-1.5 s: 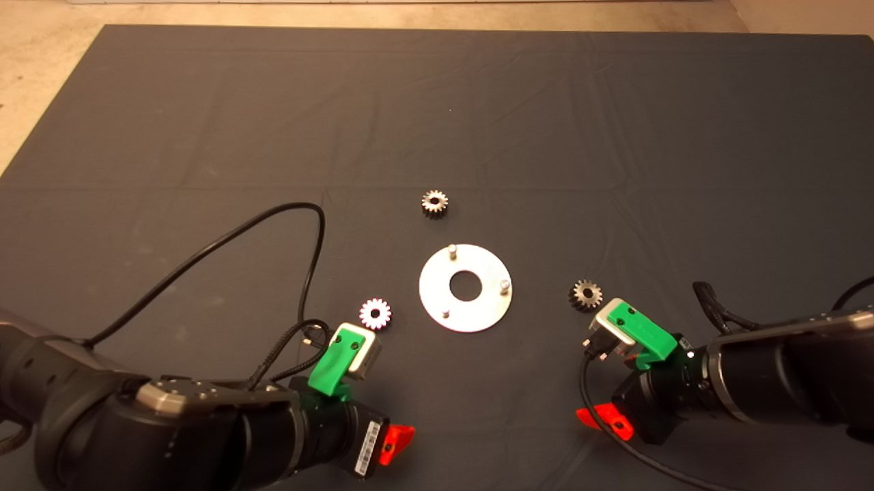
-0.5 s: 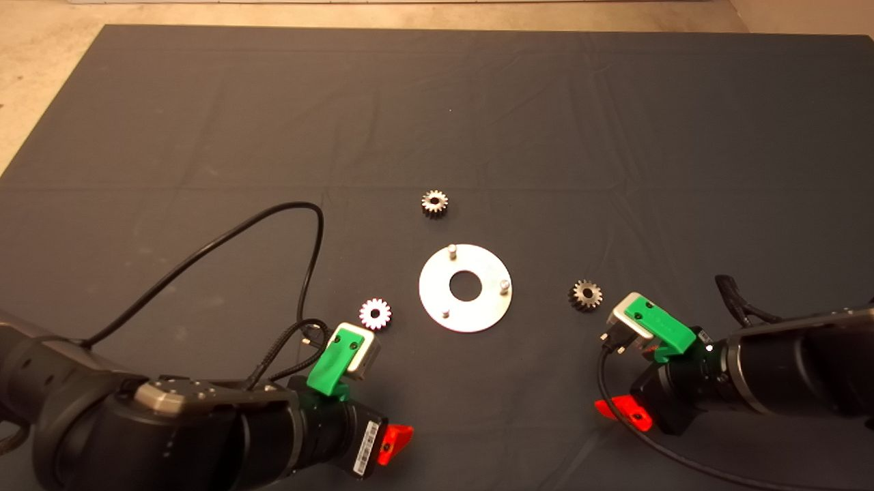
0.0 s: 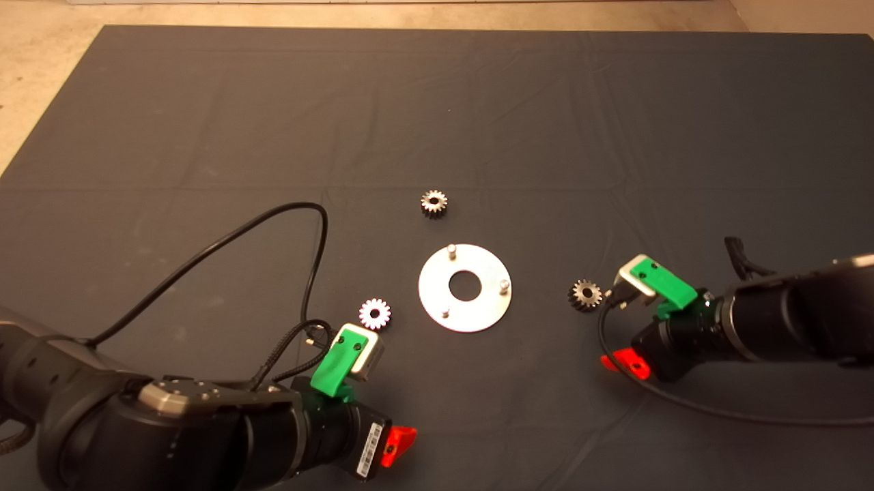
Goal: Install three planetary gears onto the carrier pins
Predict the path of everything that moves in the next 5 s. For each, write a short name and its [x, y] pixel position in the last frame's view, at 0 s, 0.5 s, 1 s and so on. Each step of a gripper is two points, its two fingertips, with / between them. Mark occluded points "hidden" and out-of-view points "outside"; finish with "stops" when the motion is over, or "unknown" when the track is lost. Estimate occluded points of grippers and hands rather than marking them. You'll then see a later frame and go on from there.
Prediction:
robot's right gripper: [608, 355]/[655, 319] [610, 323]/[658, 293] [586, 323]/[632, 292] [579, 316]/[625, 287] [573, 315]/[619, 286] [574, 318]/[619, 290] [575, 319]/[621, 293] [568, 315]/[610, 291] [566, 313]/[602, 293] [570, 311]/[599, 294] [575, 310]/[599, 295]

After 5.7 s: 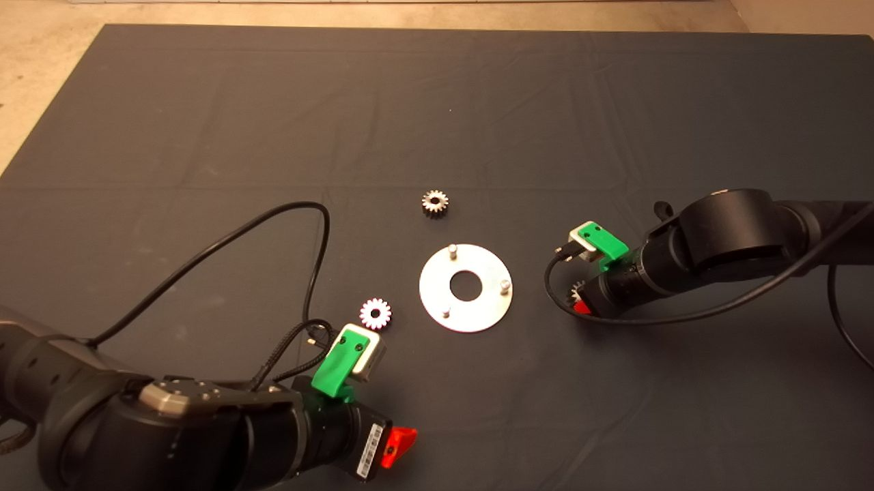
small metal gear: [583, 295] [583, 295] [579, 300] [564, 300] [545, 297] [532, 294] [518, 292] [511, 287] [509, 278] [510, 271] [506, 270]
robot's right gripper: [579, 308]/[597, 297] [581, 307]/[597, 297] [578, 321]/[592, 311] [574, 304]/[588, 292] [540, 312]/[553, 298] [530, 314]/[543, 299] [521, 304]/[535, 290] [509, 293]/[522, 279] [513, 285]/[526, 270] [513, 281]/[525, 267] [508, 279]/[520, 265]

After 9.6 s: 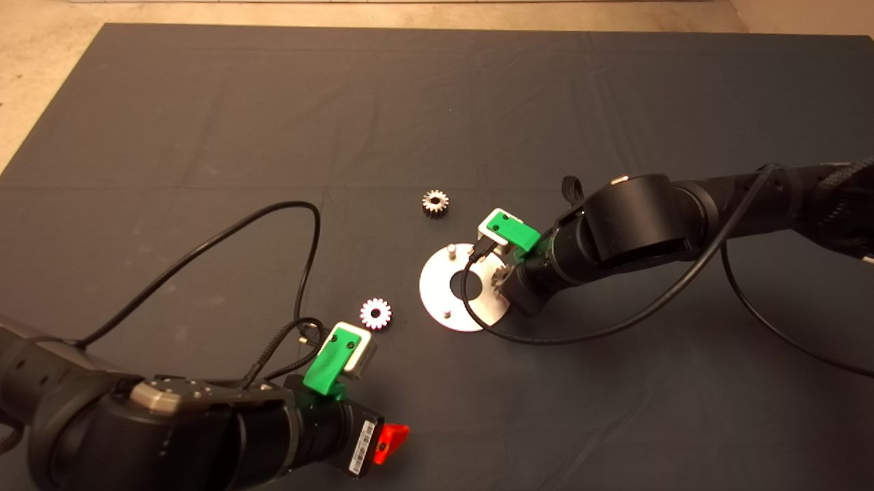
robot's left gripper: [340, 402]/[399, 429] [340, 402]/[399, 429] [340, 402]/[399, 429] [340, 402]/[399, 429] [340, 402]/[399, 429] [332, 397]/[391, 422] [316, 386]/[372, 417] [301, 367]/[356, 398] [302, 354]/[356, 387] [308, 330]/[362, 364] [326, 320]/[379, 352]
robot's right gripper: [506, 292]/[518, 278] [506, 296]/[518, 283] [505, 298]/[519, 282] [505, 300]/[523, 279] [502, 308]/[526, 279] [562, 342]/[589, 307] [669, 333]/[706, 308] [596, 352]/[631, 328] [581, 365]/[616, 340] stops

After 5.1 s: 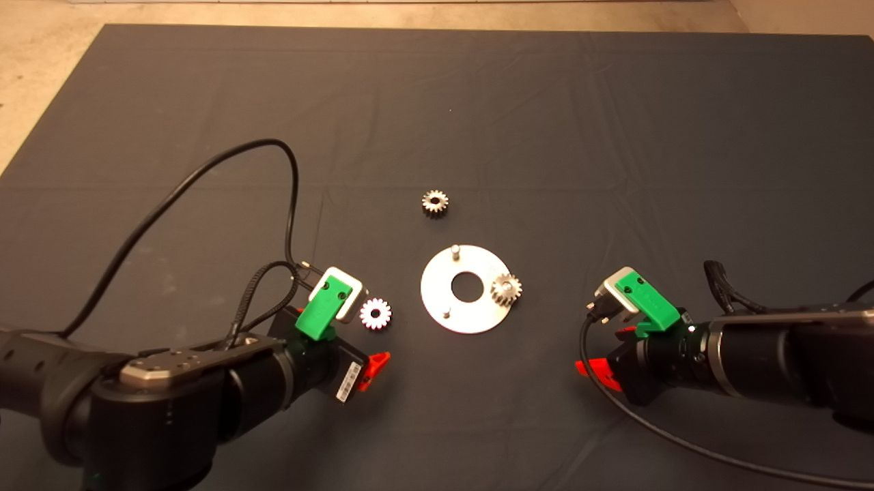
robot's left gripper: [328, 320]/[381, 352] [338, 312]/[389, 342] [337, 305]/[389, 332] [338, 304]/[388, 328] [339, 306]/[387, 329] [341, 306]/[383, 326] [346, 305]/[382, 322] [349, 305]/[381, 321] [359, 306]/[383, 318] stops
robot's right gripper: [581, 363]/[616, 338] [583, 363]/[618, 338] [588, 363]/[623, 338] [595, 361]/[631, 338] [597, 361]/[632, 338] [597, 361]/[632, 338] [597, 361]/[632, 338] [597, 361]/[632, 338] [597, 361]/[632, 338] [602, 360]/[638, 338] [614, 358]/[651, 337]

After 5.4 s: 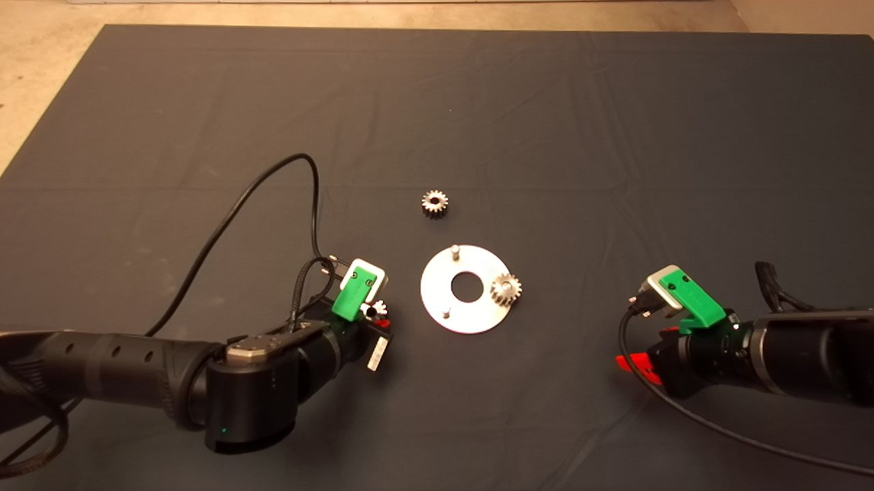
small metal gear: [373, 314] [395, 323] [428, 330] [442, 329] [443, 320] [440, 314] [439, 312] [443, 310] stops
robot's left gripper: [364, 313]/[380, 320] [387, 324]/[400, 333] [424, 325]/[437, 335] [440, 324]/[453, 335] [438, 315]/[449, 326] [434, 311]/[446, 321] [431, 307]/[442, 317] [439, 306]/[450, 315] stops

